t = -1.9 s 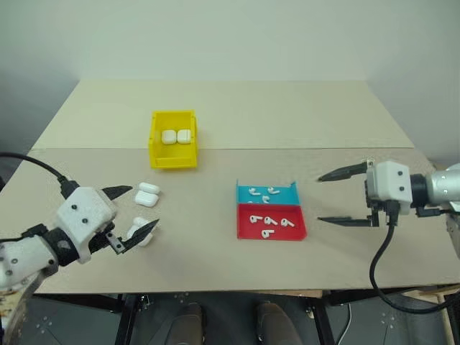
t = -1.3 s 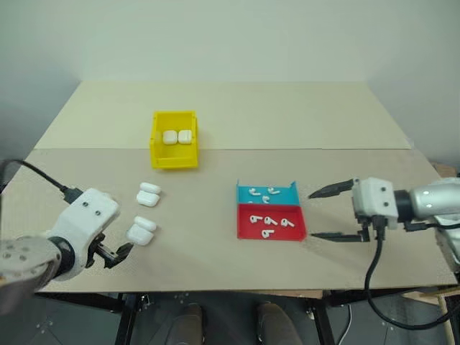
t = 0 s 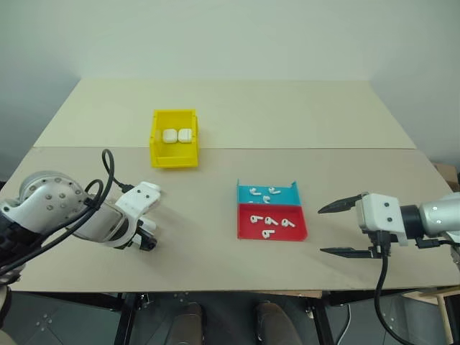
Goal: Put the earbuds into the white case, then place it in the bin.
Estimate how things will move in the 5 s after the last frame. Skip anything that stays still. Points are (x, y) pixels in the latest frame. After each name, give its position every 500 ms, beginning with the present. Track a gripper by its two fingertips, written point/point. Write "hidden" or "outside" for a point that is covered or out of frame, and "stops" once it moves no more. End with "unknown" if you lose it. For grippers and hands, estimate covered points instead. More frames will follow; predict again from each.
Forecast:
white earbud case: (141, 231) (144, 230) (149, 229) (160, 188) (211, 190) (208, 217) (202, 224) stops
left gripper: (132, 227)/(155, 242) (135, 228)/(156, 241) (138, 227)/(156, 239) (149, 185)/(168, 198) (204, 180)/(224, 204) (203, 205)/(219, 231) (198, 210)/(214, 237) stops
right gripper: (318, 212)/(320, 249) (319, 213)/(320, 250) (319, 213)/(321, 251) (322, 190)/(322, 229) (308, 186)/(313, 224) (275, 213)/(279, 240) (265, 222)/(270, 240) (265, 224)/(270, 239) (265, 226)/(270, 238) stops

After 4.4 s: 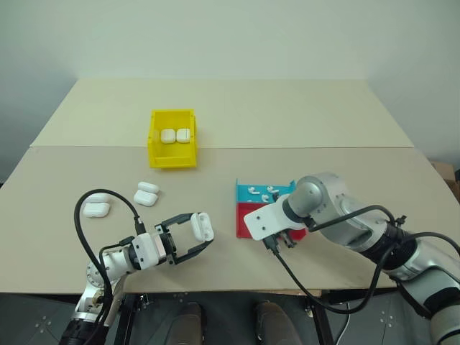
white earbud case: (202, 226) (202, 227) (208, 212) (224, 187) (237, 179) (240, 183) (242, 184) (243, 188) (231, 205) (216, 218) (216, 219)
white earbud: hidden hidden (270, 168) (263, 149) (252, 145) (241, 158) (242, 163) (246, 175) (235, 196) (219, 209) (219, 210)
left gripper: (198, 213)/(213, 240) (198, 213)/(213, 240) (202, 199)/(223, 228) (216, 175)/(239, 207) (229, 166)/(252, 201) (233, 168)/(258, 205) (234, 169)/(259, 207) (236, 173)/(260, 209) (225, 190)/(242, 225) (211, 204)/(225, 234) (212, 205)/(226, 235)
right gripper: (265, 229)/(269, 236) (265, 230)/(268, 236) (267, 189)/(266, 199) (259, 143)/(255, 157) (247, 138)/(243, 155) (237, 150)/(233, 167) (237, 154)/(234, 171) (240, 156)/(236, 184) (257, 168)/(256, 196) (269, 167)/(271, 185) (266, 179)/(269, 193)

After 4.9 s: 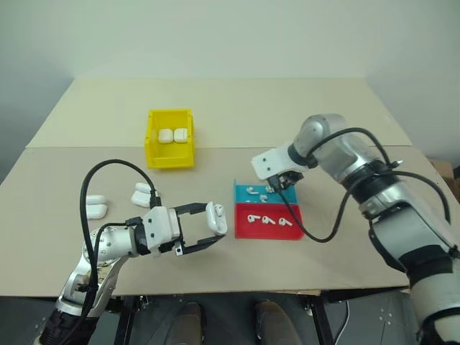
white earbud case: (216, 218) (217, 220) (217, 221) (217, 221) (218, 222) (218, 223) (218, 224) (223, 216) (231, 198) (240, 180) (243, 172)
white earbud: (219, 210) (218, 212) (219, 212) (219, 213) (220, 213) (220, 214) (221, 215) (225, 207) (234, 189) (244, 172) (248, 163)
white earbud: (272, 190) hidden hidden hidden hidden hidden hidden hidden hidden (265, 162) (257, 167)
left gripper: (212, 205)/(226, 235) (212, 207)/(226, 236) (212, 207)/(226, 236) (213, 208)/(226, 237) (213, 208)/(227, 238) (214, 209)/(227, 238) (215, 210)/(228, 239) (218, 202)/(232, 232) (225, 185)/(243, 217) (233, 168)/(253, 201) (236, 161)/(258, 194)
right gripper: (266, 178)/(269, 193) (266, 183)/(270, 195) (266, 184)/(270, 194) (266, 185)/(270, 194) (266, 186)/(270, 194) (267, 187)/(269, 193) (267, 187)/(269, 193) (267, 182)/(268, 189) (266, 171)/(264, 181) (264, 161)/(260, 173) (256, 161)/(251, 174)

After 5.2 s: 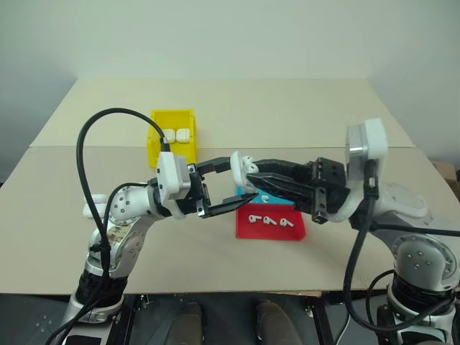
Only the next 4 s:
white earbud case: (244, 171) (245, 171) (257, 178) (271, 176) (272, 174) (235, 132) (182, 88) (181, 122) (181, 149)
white earbud: (248, 162) (249, 163) (259, 170) hidden hidden hidden hidden hidden hidden
white earbud: (252, 170) (252, 177) (262, 184) hidden hidden hidden hidden hidden hidden
left gripper: (236, 160)/(259, 193) (238, 161)/(259, 195) (249, 167)/(267, 197) (262, 164)/(280, 193) (264, 162)/(281, 190) (227, 124)/(246, 143) (174, 86)/(198, 92) (178, 110)/(203, 123) (184, 144)/(207, 166)
right gripper: (252, 163)/(246, 176) (254, 166)/(246, 190) (277, 137)/(270, 160) (252, 165)/(250, 173) (256, 162)/(256, 167) (272, 150)/(271, 153) (286, 160)/(285, 163) (294, 178)/(294, 181) (314, 194)/(313, 197)

